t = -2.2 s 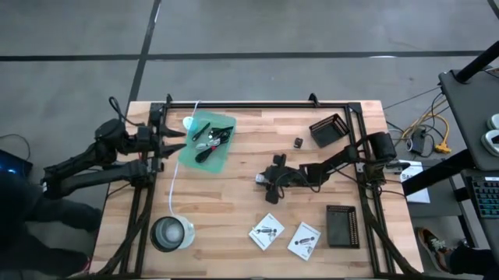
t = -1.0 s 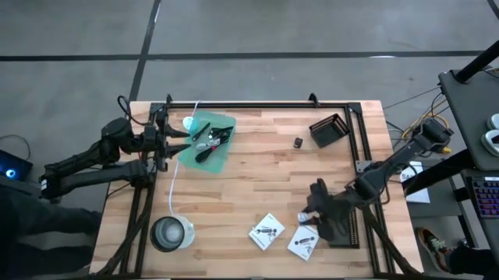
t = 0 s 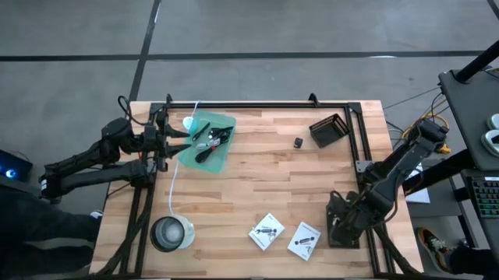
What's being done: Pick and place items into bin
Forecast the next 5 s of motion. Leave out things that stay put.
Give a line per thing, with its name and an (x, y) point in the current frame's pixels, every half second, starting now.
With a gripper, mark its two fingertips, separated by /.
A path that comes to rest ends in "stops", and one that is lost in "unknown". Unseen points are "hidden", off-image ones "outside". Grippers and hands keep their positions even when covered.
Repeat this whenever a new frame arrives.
robot's left gripper: (197, 137)/(197, 145) (197, 137)/(197, 145) (201, 138)/(201, 145) (205, 135)/(205, 143) stops
robot's right gripper: (337, 227)/(340, 222) (337, 229)/(340, 222) (337, 230)/(342, 222) (321, 213)/(327, 204) (304, 167)/(313, 162) (294, 143)/(304, 139) (289, 146)/(302, 141) (291, 144)/(304, 140) (290, 145)/(302, 141) (292, 145)/(299, 143) (294, 146)/(301, 144)

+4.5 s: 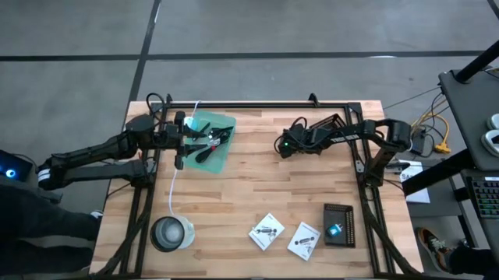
white product box: (304, 241) (304, 241) (304, 241) (304, 241) (304, 241) (304, 241) (304, 241) (304, 241) (304, 240) (304, 240) (300, 228)
robot's right gripper: (292, 145)/(299, 143) (294, 146)/(301, 144) (297, 160)/(303, 157) (313, 192)/(319, 189) (332, 221)/(340, 218) (329, 224)/(342, 218) (307, 240)/(309, 227) (316, 256)/(311, 244) (316, 258)/(311, 250) (311, 253)/(309, 250) (301, 246)/(301, 246)

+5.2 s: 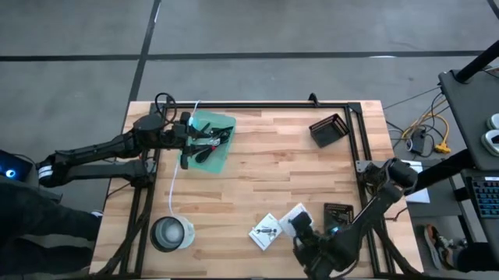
white product box: (296, 221) (306, 178) hidden hidden hidden hidden hidden (327, 132) stops
robot's right gripper: (297, 235)/(297, 235) (302, 188)/(302, 188) (322, 151)/(322, 151) (332, 141)/(332, 141) (333, 137)/(333, 137) (331, 137)/(331, 136) (331, 137)/(330, 136) (331, 138)/(330, 134) (319, 146)/(319, 139) (304, 173)/(303, 166) (280, 212)/(276, 203)

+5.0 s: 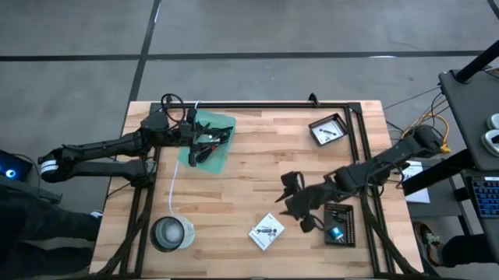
white product box: (267, 231) (267, 231) (268, 232) (270, 233) (273, 231) (278, 215) (283, 199) (298, 165) (313, 137) (319, 128) hidden
robot's right gripper: (280, 212)/(276, 203) (275, 241)/(270, 228) (275, 244)/(269, 234) (276, 245)/(271, 237) (280, 244)/(280, 244) (292, 230)/(292, 229) (283, 211)/(283, 211) (298, 174)/(298, 174) (316, 143)/(316, 143) (329, 136)/(329, 136) (335, 134)/(335, 133)

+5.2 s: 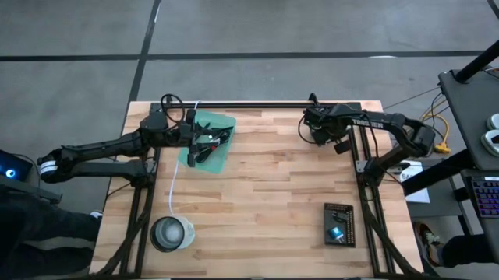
robot's left gripper: (218, 134)/(218, 142) (218, 134)/(218, 142) (218, 134)/(218, 142) (218, 134)/(218, 142) (218, 134)/(218, 142) (218, 134)/(218, 142) (218, 134)/(218, 142) (218, 132)/(219, 140) (217, 132)/(217, 140) (206, 138)/(207, 145) (197, 137)/(199, 142)
robot's right gripper: (336, 134)/(336, 134) (333, 140)/(333, 140) (331, 140)/(331, 139) (332, 138)/(330, 133) (294, 133)/(294, 131) (279, 164)/(279, 164) (289, 184)/(289, 184) (305, 184)/(305, 184) (316, 176)/(316, 176) (317, 166)/(317, 166) (315, 163)/(315, 163)

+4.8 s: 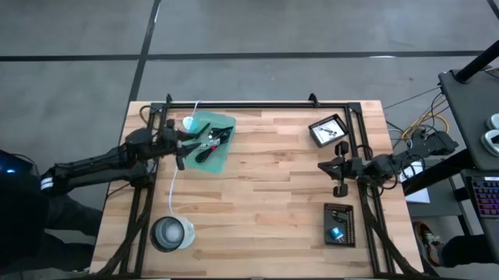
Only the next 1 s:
robot's left gripper: (201, 138)/(202, 144) (196, 145)/(196, 145) (197, 151)/(197, 151)

